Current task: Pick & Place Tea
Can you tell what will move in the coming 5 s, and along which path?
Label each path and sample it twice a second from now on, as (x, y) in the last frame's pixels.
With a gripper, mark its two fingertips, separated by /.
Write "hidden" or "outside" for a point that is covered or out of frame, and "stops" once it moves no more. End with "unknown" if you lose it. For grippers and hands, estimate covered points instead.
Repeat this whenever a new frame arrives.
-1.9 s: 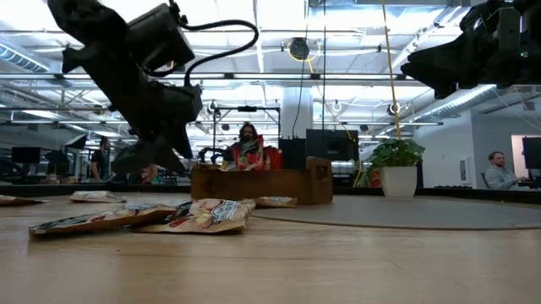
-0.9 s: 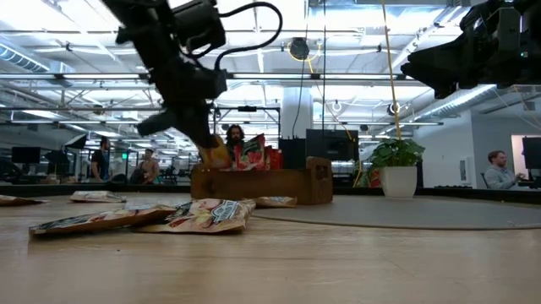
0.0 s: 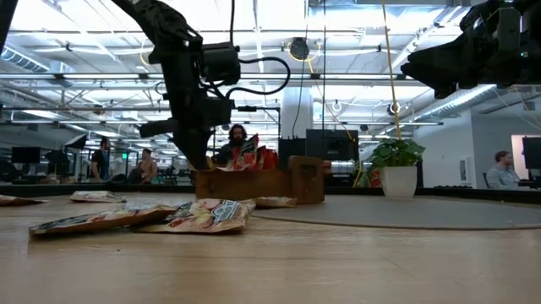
yellow tea packet: (211, 175) (217, 168) (223, 156) (227, 132) (225, 145) (225, 152) (220, 137) (220, 130) (213, 146) (219, 150) (218, 153)
robot's left gripper: (202, 172)/(202, 172) (206, 161)/(206, 161) (218, 153)/(218, 153) (217, 123)/(216, 123) (215, 140)/(215, 140) (214, 148)/(214, 148) (212, 127)/(212, 127) (213, 123)/(213, 123) (204, 141)/(204, 141) (211, 144)/(211, 144) (208, 148)/(208, 148)

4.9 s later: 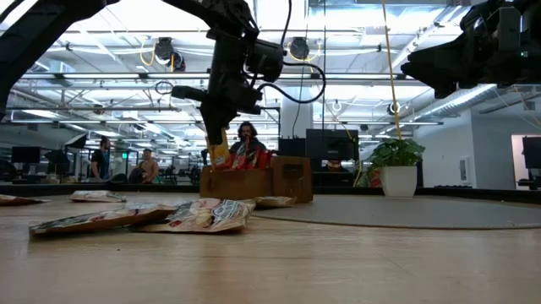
yellow tea packet: (218, 150) (216, 165) (221, 167) (221, 168) (221, 168) (221, 168) (220, 168) (218, 167) (215, 166) (212, 166) (211, 165)
robot's left gripper: (210, 145)/(210, 145) (207, 157)/(207, 157) (219, 160)/(215, 160) (224, 156)/(213, 157) (240, 132)/(232, 128) (236, 160)/(236, 159) (236, 180)/(236, 180) (197, 182)/(197, 182) (224, 178)/(224, 178) (201, 177)/(201, 177) (186, 107)/(186, 107)

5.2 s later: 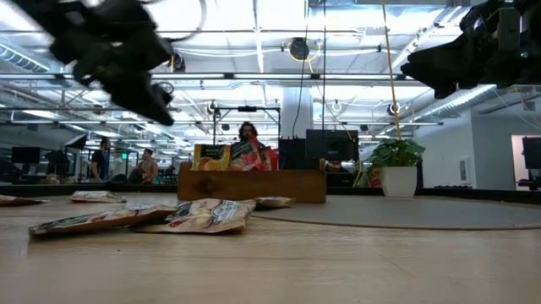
tan tea packet: (97, 197) (97, 197) (97, 197) (97, 197) (97, 197) (103, 197) (218, 115) (298, 107) (311, 128) (309, 146) (307, 163)
robot's left gripper: (175, 124)/(175, 124) (149, 131)/(148, 131) (123, 167)/(118, 170) (101, 182)/(108, 180) (77, 209)/(85, 204) (85, 210)/(85, 210) (233, 82)/(233, 82) (286, 108)/(286, 107) (300, 129)/(300, 129) (294, 144)/(296, 144) (292, 145)/(298, 145)

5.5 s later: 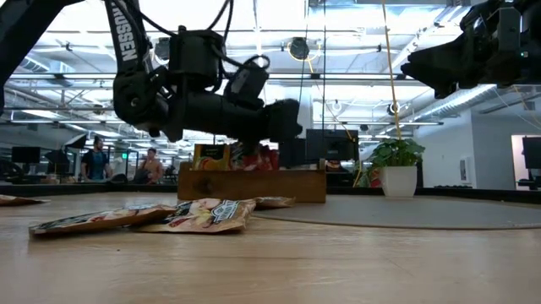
yellow tea packet: (211, 165) (211, 165) (211, 165) (211, 165) (211, 165) (211, 165) (211, 165) (211, 165) (219, 167) stops
wooden box: (252, 185) (252, 185) (252, 185) (252, 185) (252, 185) (252, 185) (252, 185) (252, 185) (261, 185) stops
red tea packets: (253, 163) (253, 163) (253, 163) (253, 163) (253, 163) (253, 163) (253, 163) (253, 163) (261, 163) (264, 163) (265, 163)
robot's left gripper: (293, 127)/(303, 127) (291, 83)/(301, 86) (310, 96)/(311, 96) (265, 29)/(265, 29) (159, 38)/(159, 38) (149, 54)/(148, 52) stops
robot's right gripper: (409, 67)/(404, 73) (409, 67)/(404, 73) (409, 67)/(404, 73) (409, 67)/(404, 73) (409, 46)/(404, 57) (407, 36)/(403, 48) (292, 51)/(292, 51) (298, 148)/(298, 148) (316, 174)/(316, 174) (317, 174)/(317, 174) (315, 167)/(315, 167)

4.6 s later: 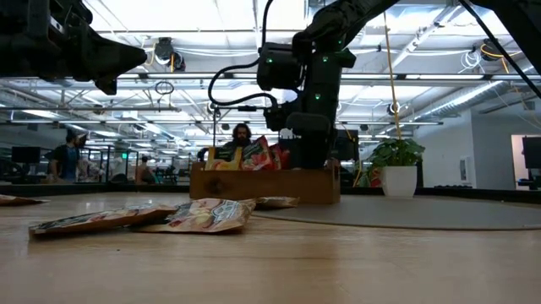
yellow tea packet: (222, 167) (222, 167) (222, 167) (222, 167) (222, 167) (224, 167) (227, 168) (227, 168) (229, 168) (234, 169) (235, 169)
tan tea packet: (273, 203) (273, 203) (273, 203) (273, 203) (273, 203) (278, 202) (292, 200) (287, 203) (287, 202) (289, 200) (279, 201)
robot's right gripper: (317, 174)/(317, 174) (313, 164)/(313, 164) (291, 130)/(291, 130) (287, 155)/(278, 147) (281, 180)/(271, 169) (280, 198)/(272, 186) (280, 192)/(280, 192) (262, 130)/(261, 130) (279, 196)/(275, 184) (279, 195)/(278, 194) (238, 138)/(238, 138)

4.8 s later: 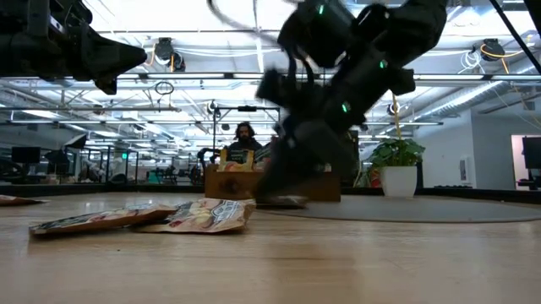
tan tea packet: (279, 201) hidden hidden hidden (301, 147) (304, 156) (309, 167) (310, 170) (312, 174) (314, 180) (314, 183)
robot's right gripper: (267, 184)/(267, 183) (250, 116)/(250, 116) (293, 120)/(293, 120) (316, 88)/(316, 88) (312, 112)/(312, 112) (310, 128)/(310, 128) (309, 128)/(313, 129) (314, 114)/(317, 113) (318, 149)/(319, 149) (319, 145)/(319, 145) (325, 163)/(324, 162)

